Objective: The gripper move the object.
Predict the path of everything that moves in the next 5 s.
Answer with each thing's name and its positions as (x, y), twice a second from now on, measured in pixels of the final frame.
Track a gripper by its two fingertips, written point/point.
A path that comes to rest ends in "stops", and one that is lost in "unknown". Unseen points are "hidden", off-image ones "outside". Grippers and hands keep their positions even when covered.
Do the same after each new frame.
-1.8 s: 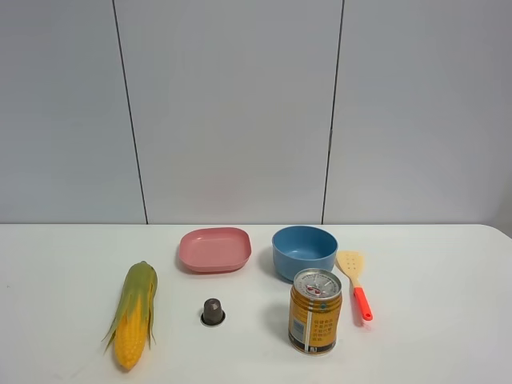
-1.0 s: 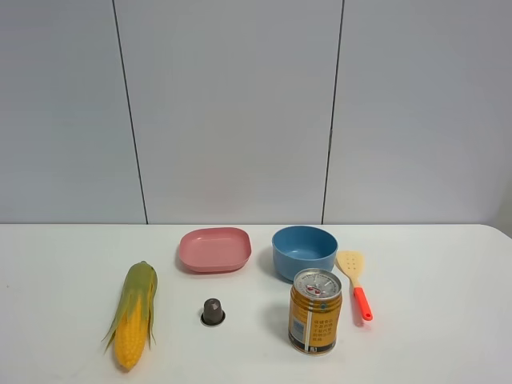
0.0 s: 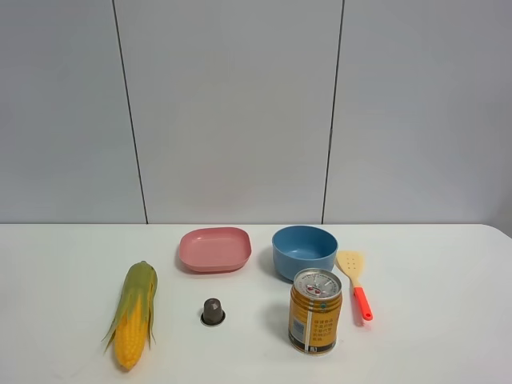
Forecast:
gold drink can: (314, 311) (314, 311) (314, 311) (314, 311) (314, 311) (313, 311) (310, 312) (307, 313) (271, 261) (221, 189) (214, 217)
black robot gripper: outside outside (243, 183)/(315, 217) (280, 236)/(347, 283) (288, 265)/(351, 313) (288, 281)/(347, 329) (288, 286)/(340, 332) (287, 291)/(333, 335) (253, 246)/(294, 279) (206, 181)/(243, 200) (200, 211)/(232, 230)

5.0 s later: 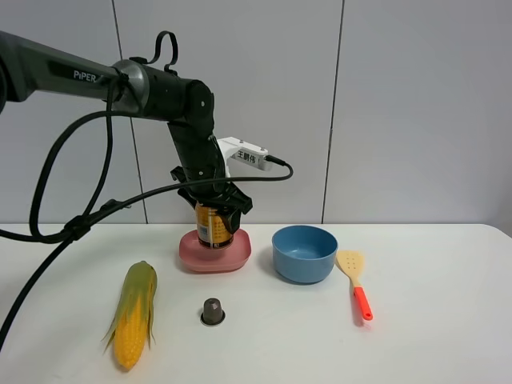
gold drink can: (214, 221) (215, 226) (216, 231) stops
black robot gripper: (200, 214)/(232, 234) (202, 214)/(238, 234) (205, 214)/(244, 234) (204, 200)/(248, 220) (164, 127)/(217, 139) (85, 122)/(142, 137) (0, 126)/(3, 141) outside outside outside outside

